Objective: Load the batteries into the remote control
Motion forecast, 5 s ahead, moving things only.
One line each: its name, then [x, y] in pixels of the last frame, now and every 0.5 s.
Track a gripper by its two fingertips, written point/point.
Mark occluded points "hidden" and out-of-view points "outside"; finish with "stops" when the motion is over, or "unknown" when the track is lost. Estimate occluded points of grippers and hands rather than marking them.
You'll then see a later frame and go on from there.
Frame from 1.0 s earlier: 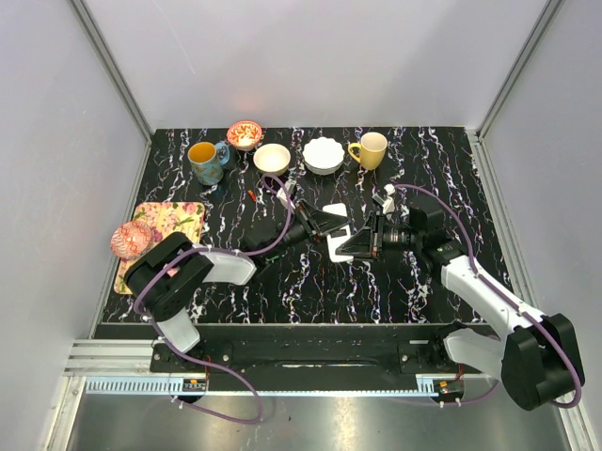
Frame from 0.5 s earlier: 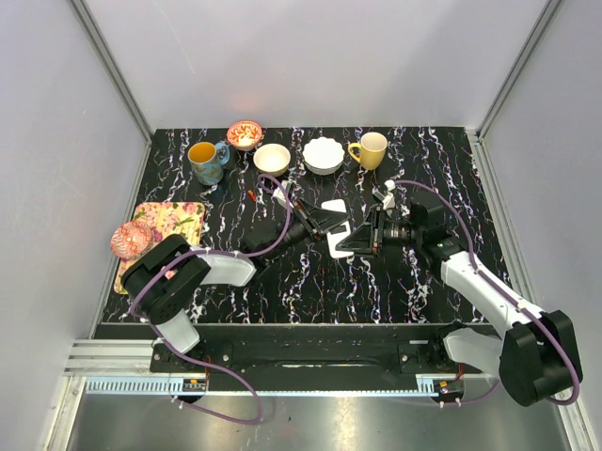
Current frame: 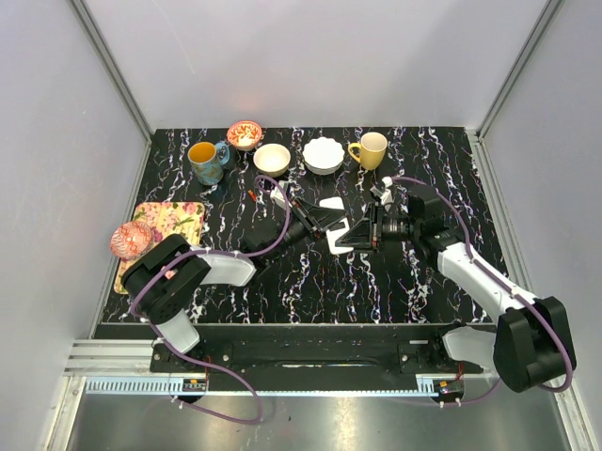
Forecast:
white and red remote control: [336, 225] [337, 220] [340, 226] [338, 230] [339, 231] [342, 230] [343, 230] [343, 238] [340, 236] [341, 228] [341, 225]
left gripper: [346, 212]/[342, 218] [347, 207]/[342, 213] [351, 213]/[347, 219] [349, 217]/[345, 223] [347, 221]/[343, 226] [345, 225]/[341, 229] [347, 224]/[342, 230] [344, 231]/[341, 237] [346, 230]/[342, 235] [348, 225]/[348, 230] [348, 221]/[350, 228]
right gripper: [335, 242]/[342, 246] [333, 236]/[341, 240] [333, 230]/[339, 235] [331, 233]/[339, 238] [333, 234]/[340, 238] [335, 234]/[342, 238] [337, 233]/[343, 237] [336, 234]/[343, 239] [339, 249]/[345, 252] stops

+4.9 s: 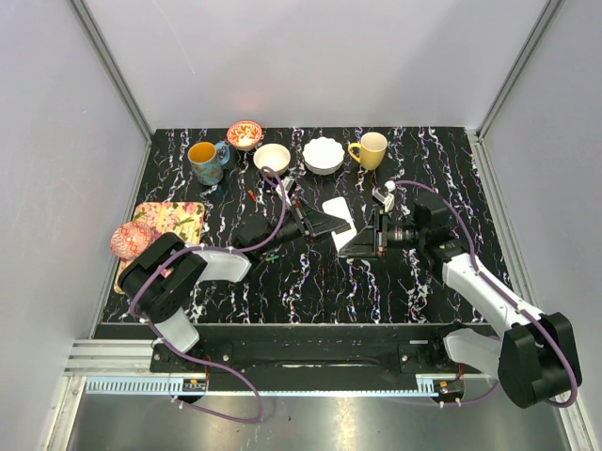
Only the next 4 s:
white and red remote control: [341, 225] [341, 223] [339, 217] [369, 217] hidden hidden [378, 223] stops
left gripper: [348, 222]/[350, 228] [347, 219]/[350, 226] [347, 216]/[341, 225] [309, 203]/[304, 212] [290, 218]/[283, 228] [286, 233]/[278, 243] [284, 241]/[277, 250] [280, 241]/[271, 251] [270, 241]/[262, 253]
right gripper: [338, 253]/[344, 256] [337, 250]/[343, 254] [336, 243]/[343, 247] [364, 236]/[370, 245] [381, 236]/[391, 236] [377, 237]/[393, 234] [361, 241]/[383, 236] [355, 250]/[372, 239] [373, 260]/[380, 235]

